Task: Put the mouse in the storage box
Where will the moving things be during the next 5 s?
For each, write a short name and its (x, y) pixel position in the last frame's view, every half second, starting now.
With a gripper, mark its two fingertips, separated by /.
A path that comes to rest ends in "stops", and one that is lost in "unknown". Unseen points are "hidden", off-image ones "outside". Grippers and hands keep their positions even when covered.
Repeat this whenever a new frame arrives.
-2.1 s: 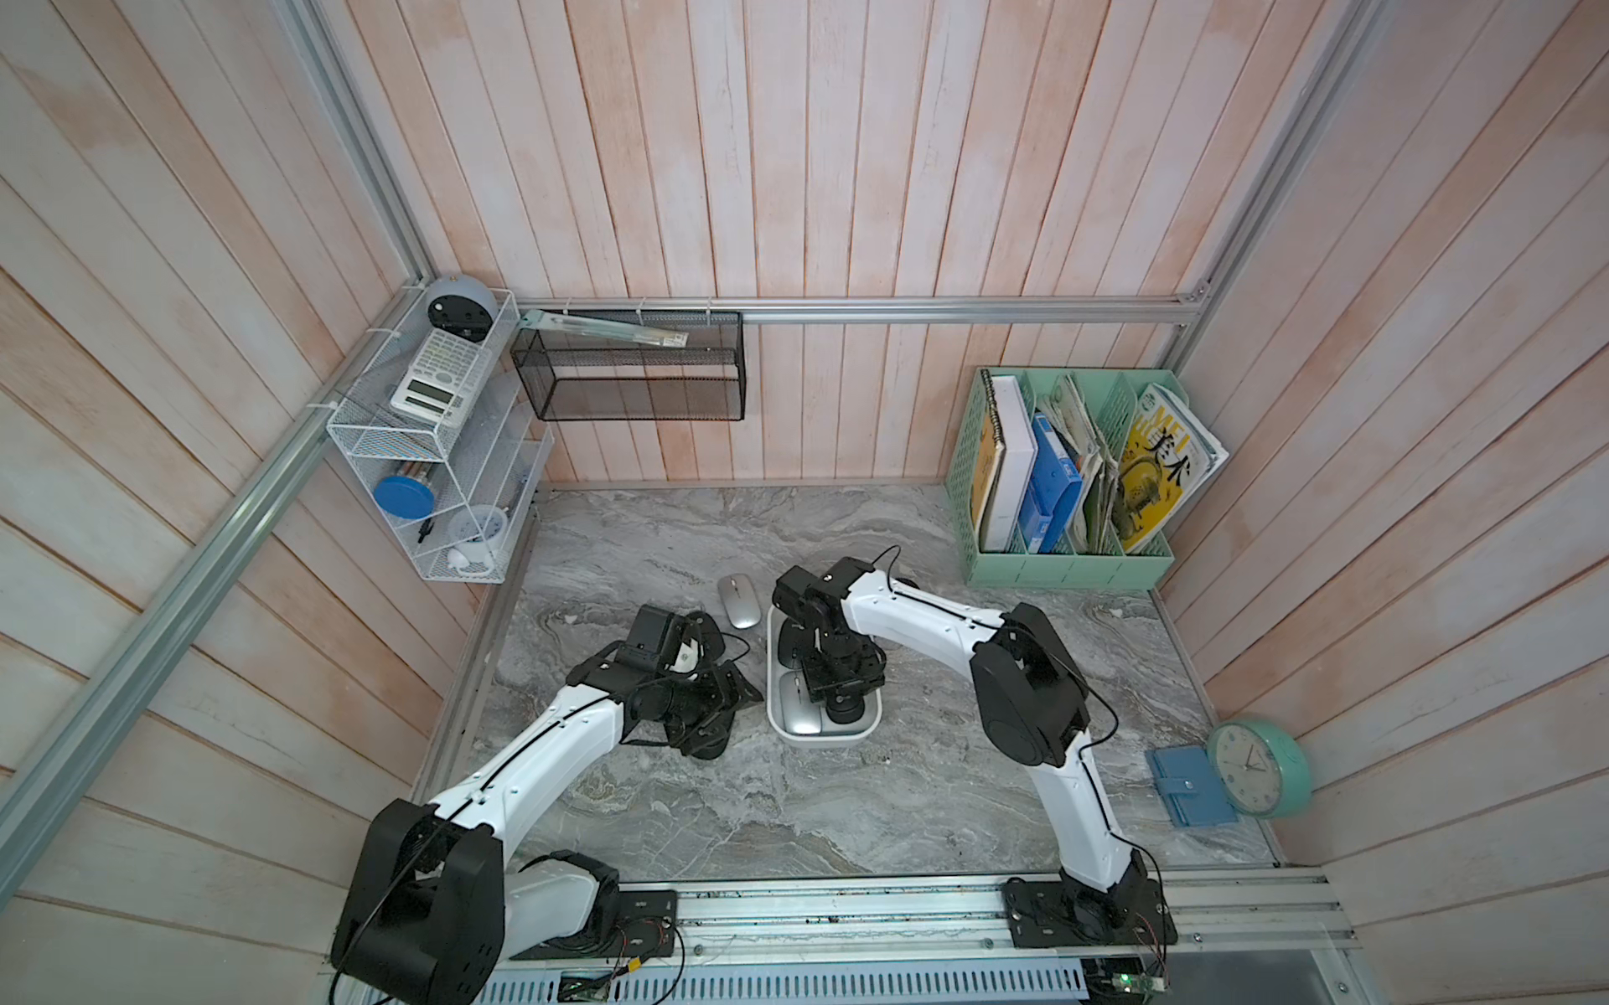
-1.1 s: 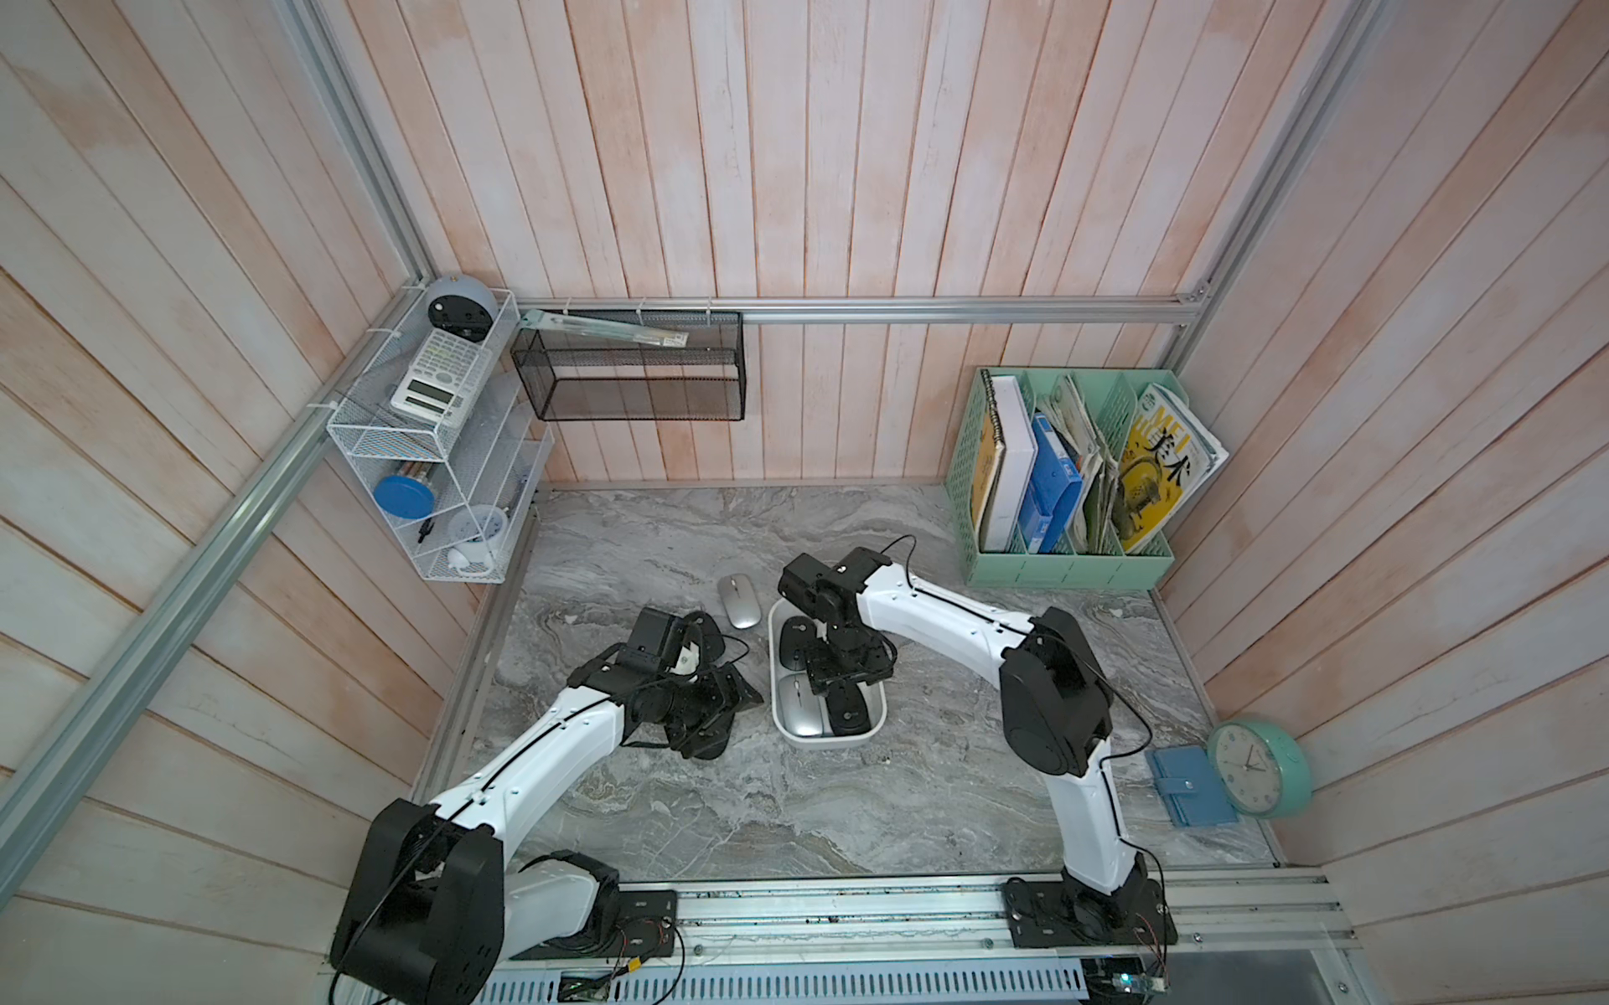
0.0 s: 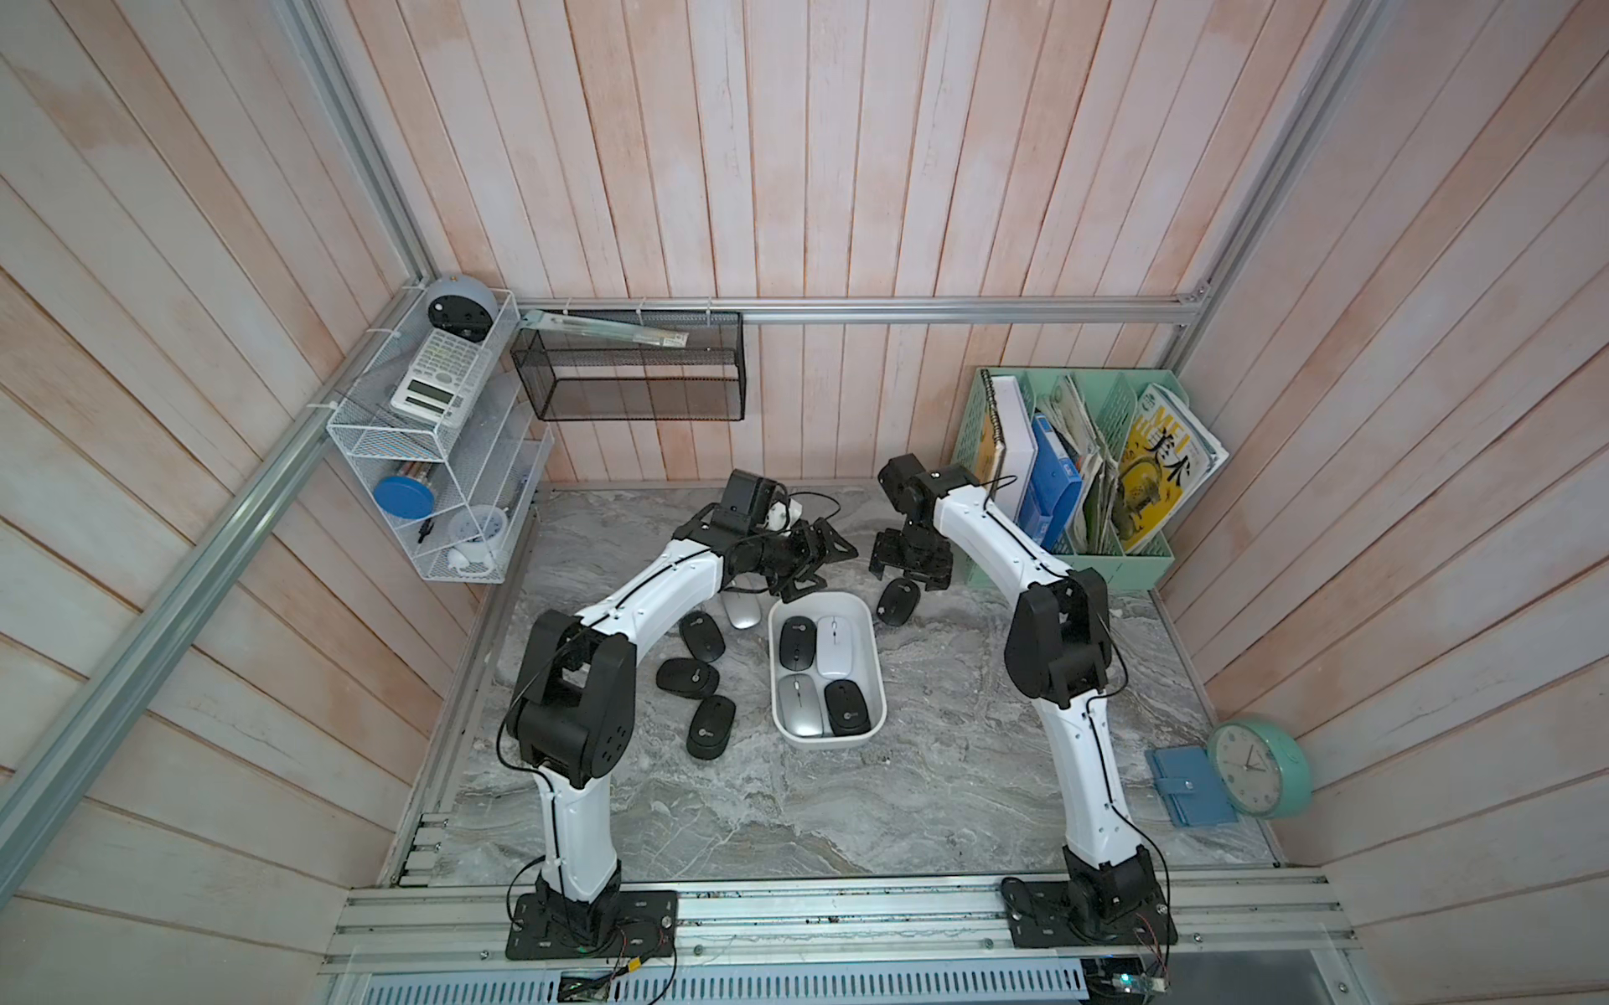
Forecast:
black mouse: (898, 600) (898, 600) (898, 600) (898, 602) (898, 606) (851, 625) (832, 635) stops
robot's left gripper: (827, 582)/(857, 553) (818, 604)/(850, 575) (813, 618)/(844, 589) (810, 619)/(842, 590) (771, 651)/(802, 621) (697, 680)/(723, 640) (677, 702)/(709, 663) (670, 714)/(705, 674) (662, 726)/(699, 687) (661, 737)/(704, 701) (653, 743)/(707, 722)
robot's right gripper: (879, 577)/(925, 588) (879, 582)/(923, 596) (879, 600)/(913, 611) (884, 606)/(919, 617) (876, 604)/(914, 610) (809, 624)/(847, 622) (809, 641)/(847, 638) (809, 641)/(846, 638) (805, 633)/(844, 630) (806, 631)/(850, 626) (812, 607)/(863, 603)

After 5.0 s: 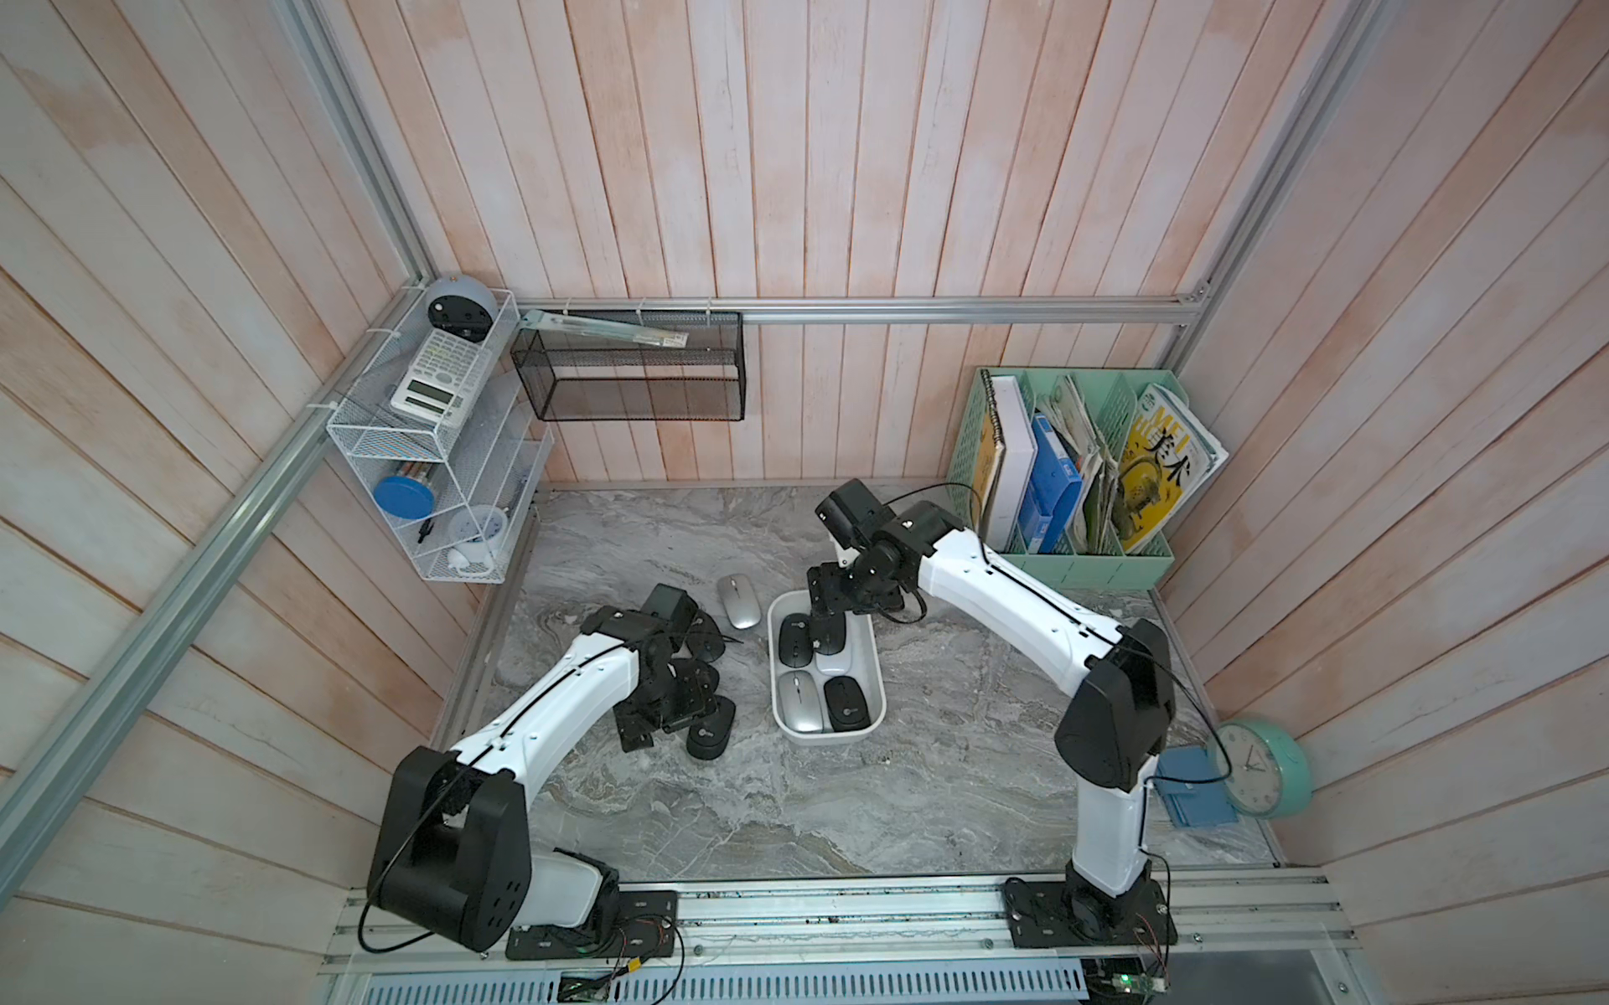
black mouse: (711, 726) (711, 726) (711, 726) (711, 727) (711, 728) (720, 704) (765, 676) (819, 673) (828, 680) (838, 678) (847, 676)
robot's left gripper: (653, 742)/(707, 722) (665, 734)/(724, 730) (679, 734)/(736, 732) (690, 737)/(738, 733) (695, 740)/(735, 736) (689, 719)/(731, 713) (750, 673)/(793, 671) (804, 683)/(846, 684) (812, 687)/(852, 688) (821, 684)/(861, 685) (831, 683)/(870, 683)
robot's right gripper: (813, 607)/(863, 603) (850, 659)/(901, 658) (846, 661)/(897, 661) (815, 696)/(854, 699) (812, 694)/(850, 697) (809, 684)/(846, 689) (895, 653)/(933, 674) (911, 661)/(949, 686) stops

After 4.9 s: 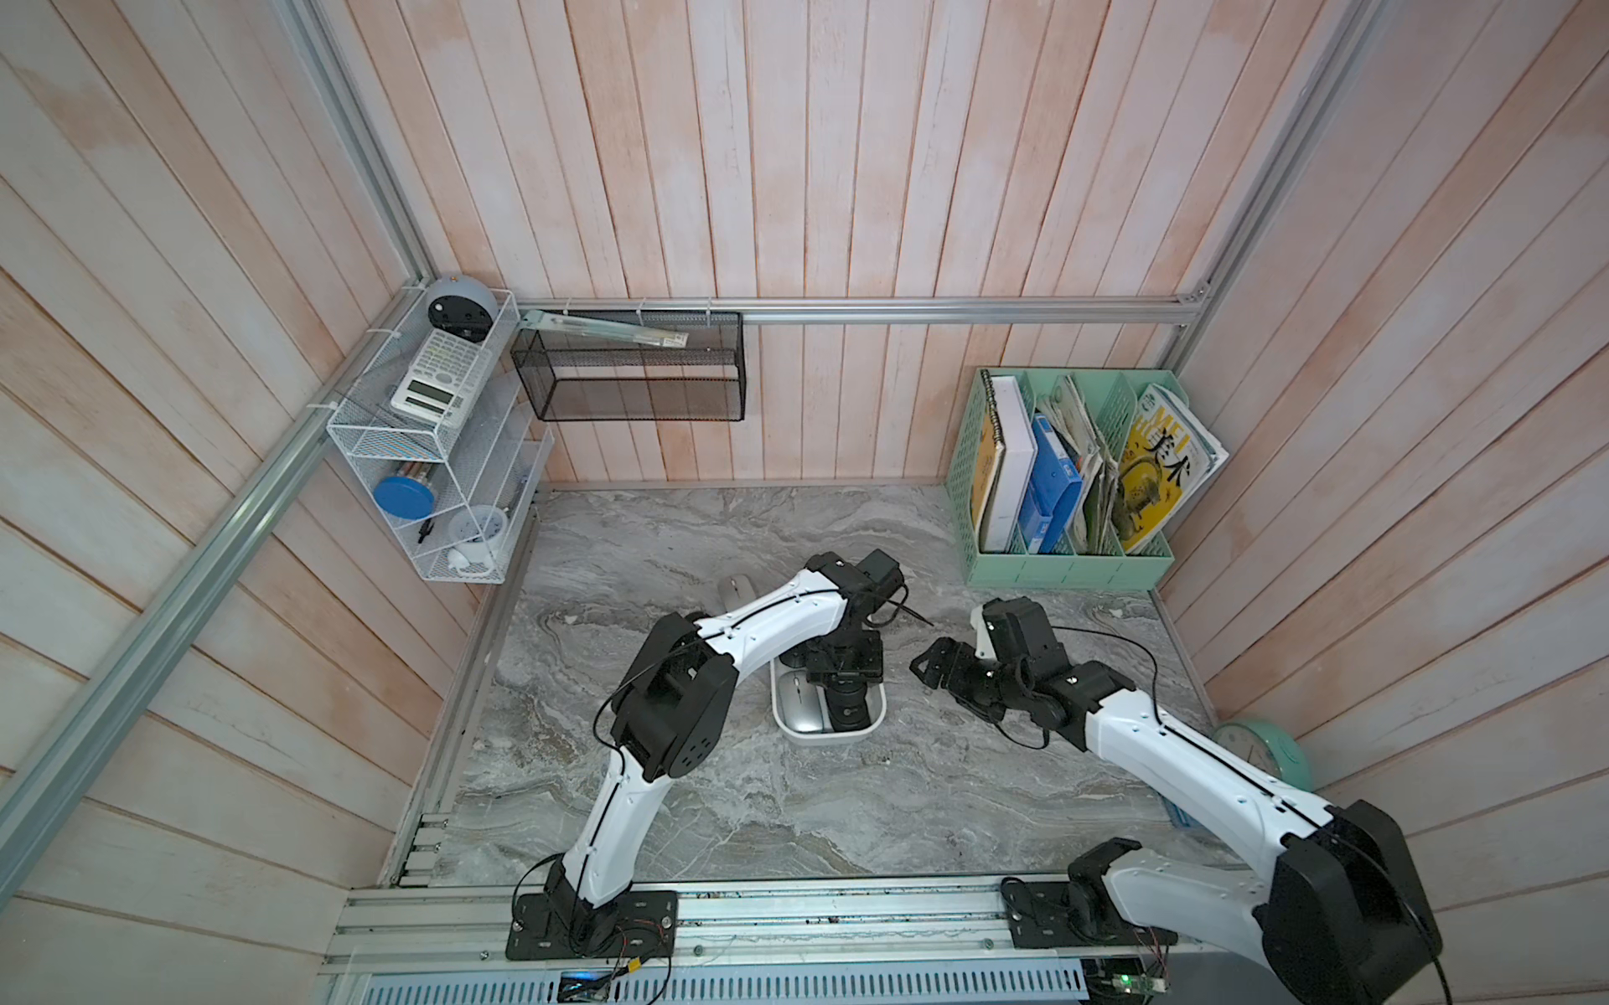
robot's left gripper: (830, 684)/(869, 684) (833, 679)/(873, 679) (832, 683)/(872, 682) (827, 684)/(873, 683) (823, 670)/(875, 669) (675, 692)/(719, 659) (660, 698)/(696, 652) (679, 707)/(705, 658) (684, 715)/(706, 667) (667, 710)/(685, 668) (671, 708)/(687, 672)
robot's right gripper: (913, 664)/(951, 688) (912, 664)/(950, 688) (912, 667)/(951, 691) (911, 667)/(949, 691) (910, 667)/(948, 691) (858, 654)/(897, 664) (807, 641)/(846, 647) (814, 653)/(854, 659) (821, 664)/(862, 669) stops

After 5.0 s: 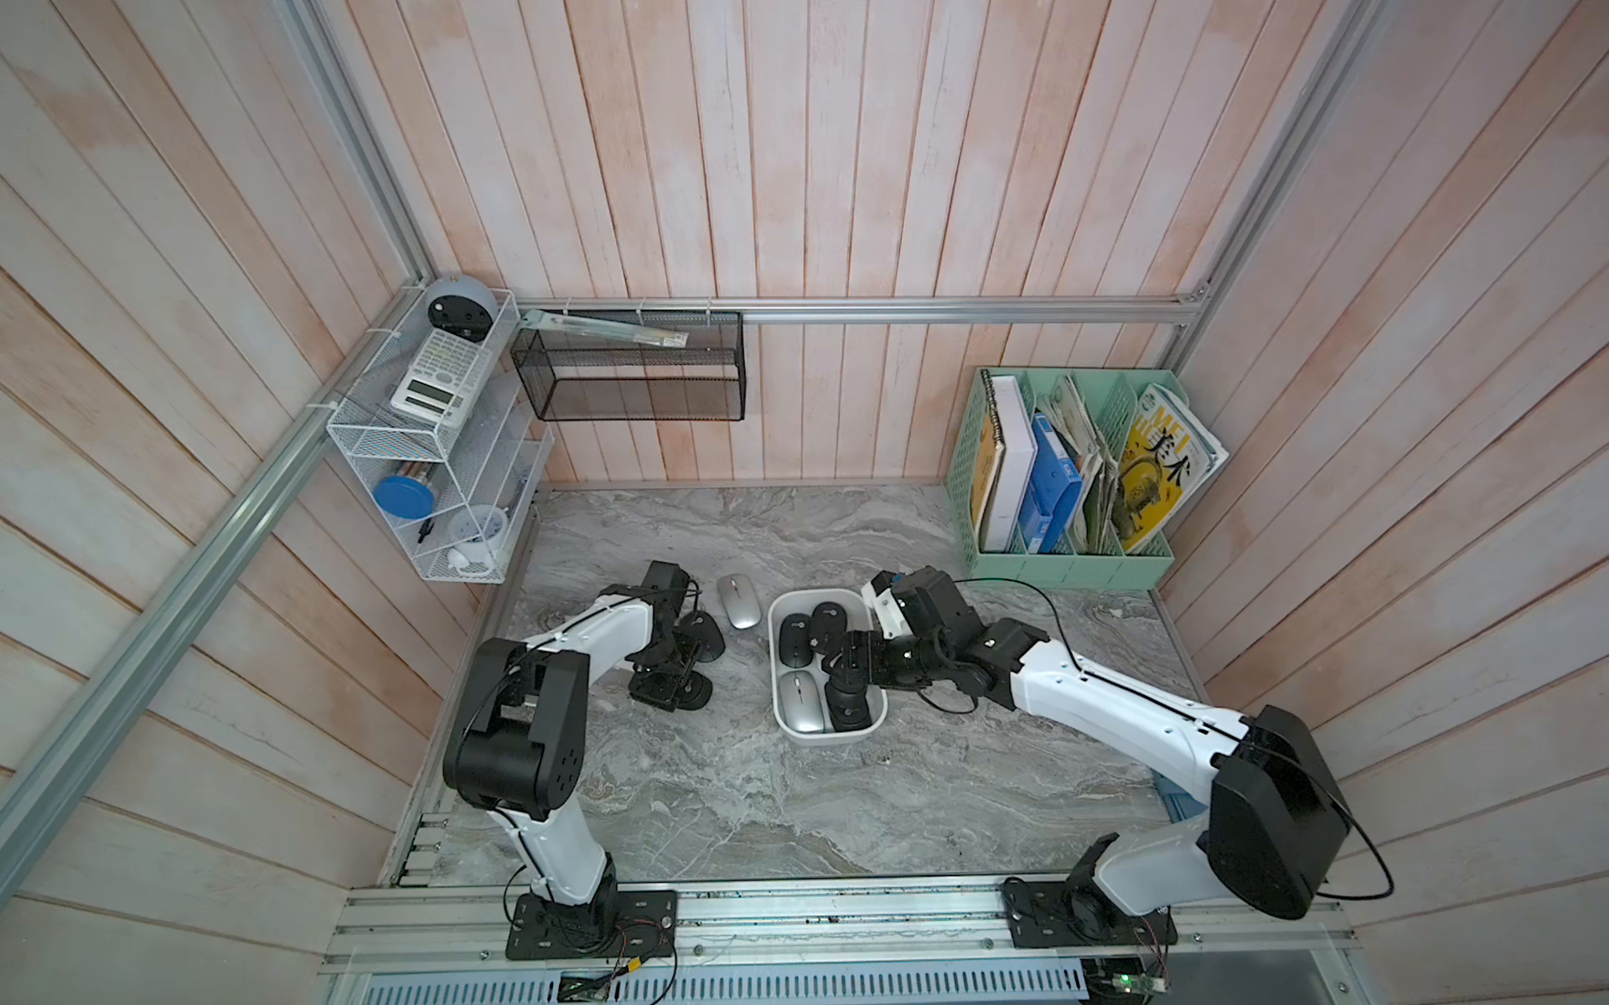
black mouse: (681, 686) (683, 686) (689, 679) (747, 648) (798, 654) (803, 668) (802, 674) stops
robot's left gripper: (671, 708)/(687, 672) (673, 709)/(693, 674) (666, 701)/(692, 667) (728, 657)/(760, 630) (795, 660)/(832, 642) (791, 672)/(829, 659) (787, 676)/(825, 664) (789, 679)/(826, 668) (791, 683)/(833, 670) (780, 684)/(832, 669) (745, 638)/(805, 616)
robot's right gripper: (823, 665)/(863, 669) (821, 667)/(861, 672) (821, 669)/(861, 674) (868, 645)/(908, 657) (892, 651)/(932, 666) (891, 652)/(931, 667) (847, 668)/(887, 677) stops

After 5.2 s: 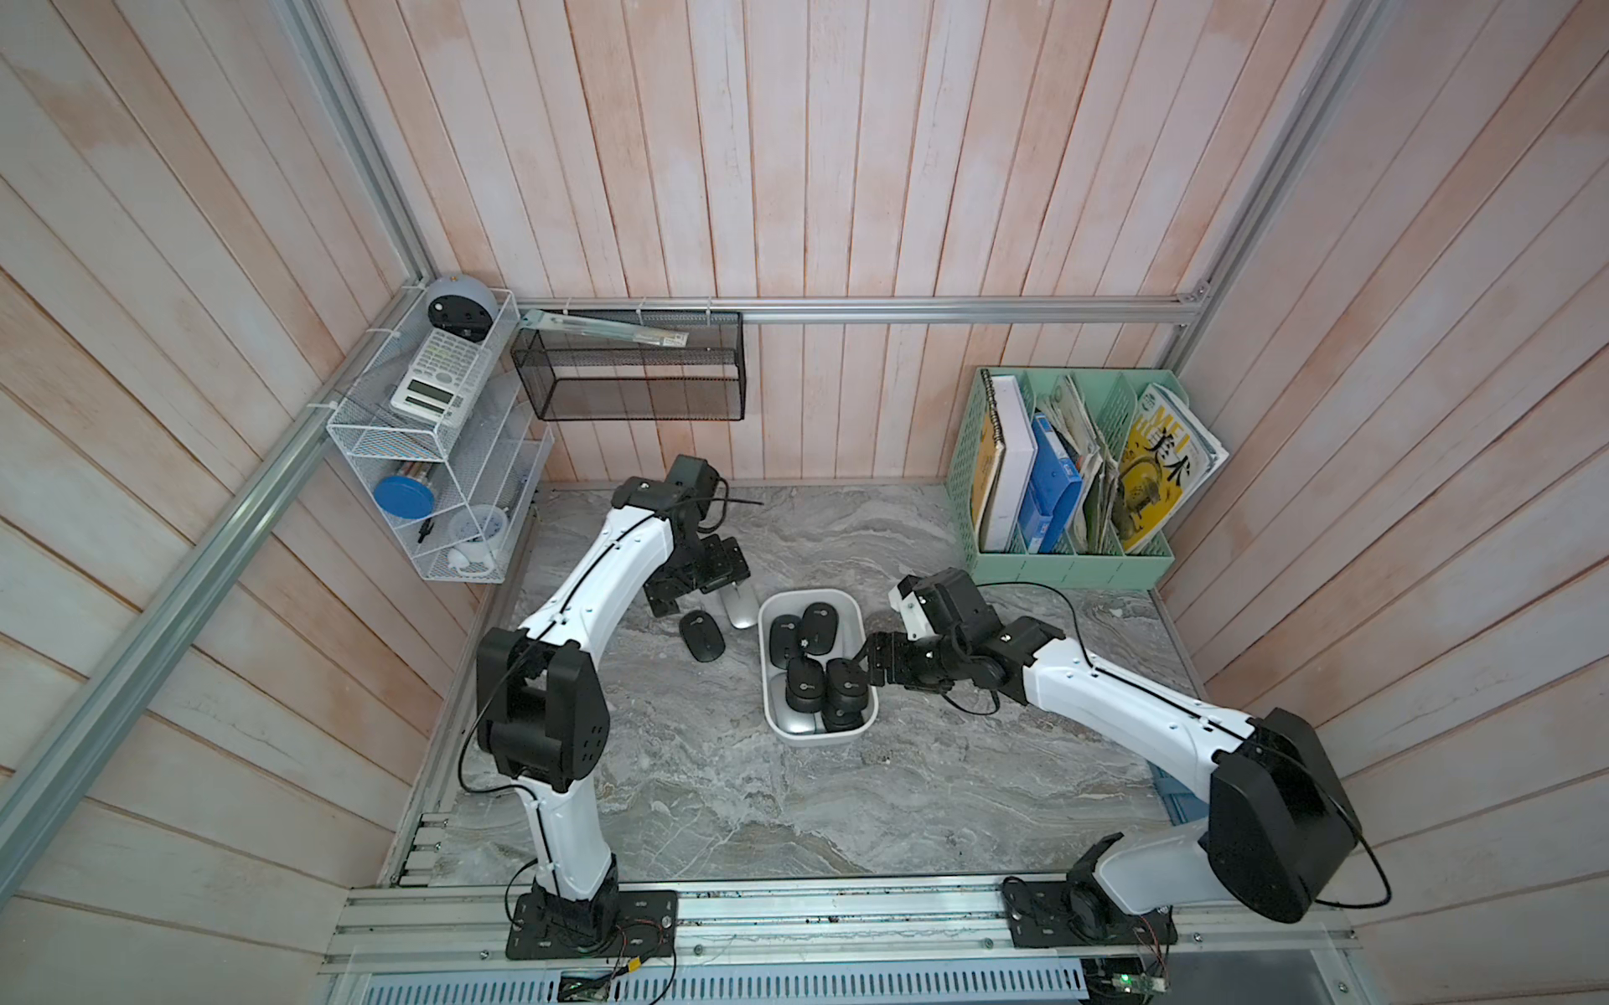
black mouse: (701, 636) (701, 636) (701, 636) (701, 636) (694, 636) (685, 634) (721, 637) (794, 645) (813, 660) (819, 665) (826, 672)
robot's left gripper: (681, 609)/(739, 583) (661, 635)/(720, 621) (666, 645)/(722, 629) (667, 658)/(720, 638) (672, 653)/(709, 636) (665, 657)/(698, 642) (714, 639)/(751, 628) (790, 659)/(828, 652) (802, 665)/(840, 659) (806, 672)/(843, 666) (802, 678)/(850, 672)

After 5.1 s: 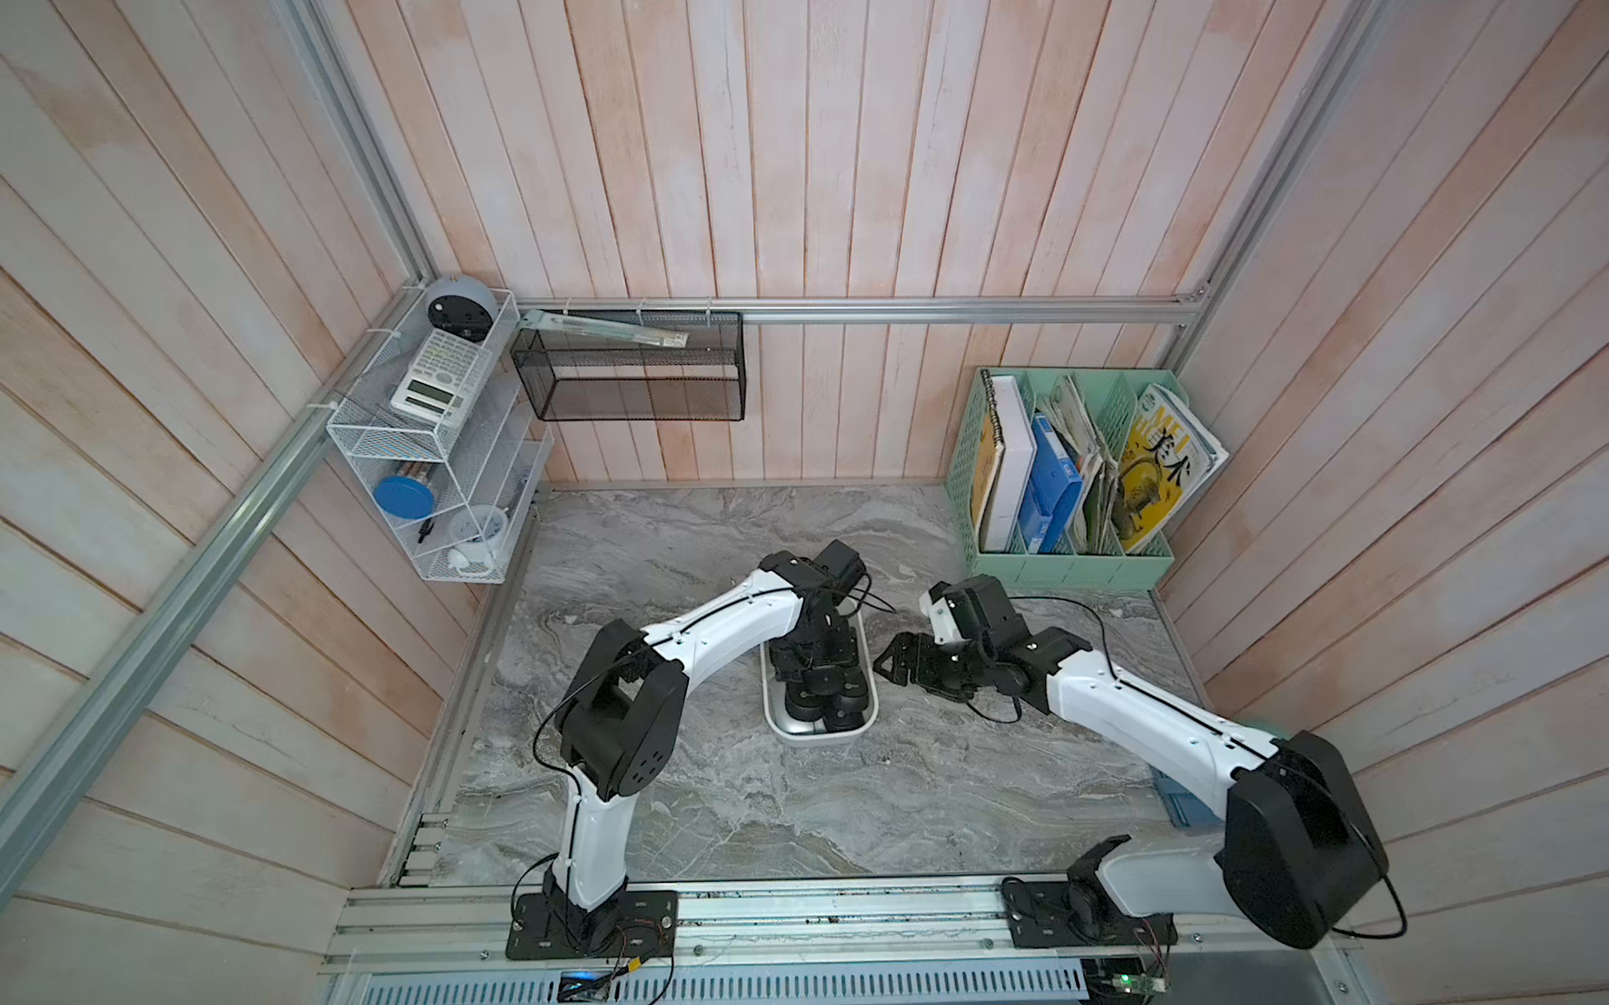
silver mouse: hidden hidden (739, 600) (739, 600) (739, 600) (737, 601) (732, 603) (726, 611) (729, 615) (769, 627) (787, 633)
robot's left gripper: (803, 678)/(849, 672) (807, 680)/(856, 673) (739, 624)/(792, 606) (701, 581)/(750, 566) (704, 593)/(753, 581) (713, 609)/(761, 594) (716, 612)/(754, 601) (708, 628)/(740, 619) (719, 618)/(755, 607) (754, 630)/(790, 620) (782, 641)/(816, 633)
robot's right gripper: (875, 666)/(915, 679) (875, 666)/(915, 679) (876, 666)/(916, 679) (860, 627)/(906, 639) (856, 629)/(904, 640) (859, 639)/(907, 649) (860, 642)/(907, 652) (852, 645)/(896, 656) (803, 624)/(840, 633) (815, 606)/(847, 619) (865, 622)/(902, 635)

